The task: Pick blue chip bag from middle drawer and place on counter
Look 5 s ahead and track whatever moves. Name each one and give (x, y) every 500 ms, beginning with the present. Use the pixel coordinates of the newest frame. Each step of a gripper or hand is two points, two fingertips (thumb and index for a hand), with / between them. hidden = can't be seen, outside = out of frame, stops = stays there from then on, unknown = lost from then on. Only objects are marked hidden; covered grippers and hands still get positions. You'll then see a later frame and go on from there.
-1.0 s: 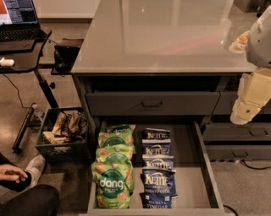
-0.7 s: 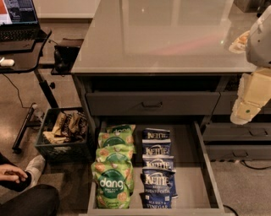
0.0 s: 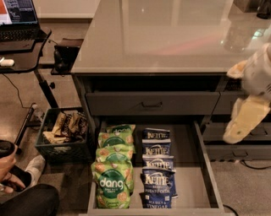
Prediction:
robot gripper: (228, 74)/(228, 140) (223, 91)/(220, 151) (217, 108)/(213, 161) (215, 114)/(210, 166) (210, 132)/(203, 180) (205, 139)/(199, 184) (201, 145)/(195, 187) (193, 152)/(189, 191) (180, 162)/(178, 196) (173, 166)/(171, 194) (167, 165)/(166, 193)
human hand on the right: (11, 191)/(24, 188) (10, 193)/(24, 189) (9, 195)/(23, 190) (8, 196)/(22, 191) (6, 194)/(21, 192) (7, 194)/(21, 192) stops
human hand on the left: (16, 146)/(10, 143) outside outside outside (5, 145)/(1, 143) outside outside outside outside outside outside

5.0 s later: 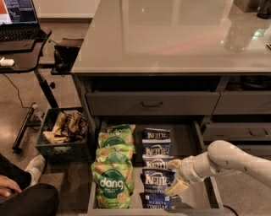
blue Kettle chip bag: (158, 190) (157, 190) (157, 189) (157, 189) (158, 190) (158, 191) (158, 192) (156, 191) (153, 189) (160, 176) (167, 164)
robot gripper: (167, 165)/(166, 193) (162, 165)/(163, 197) (160, 165)/(161, 197) (161, 167)/(160, 193) (161, 171)/(160, 191) (161, 175)/(160, 190) (161, 176)/(160, 190) (159, 176)/(158, 189) (156, 173)/(155, 185) (164, 161)/(163, 173) (172, 150)/(171, 162)

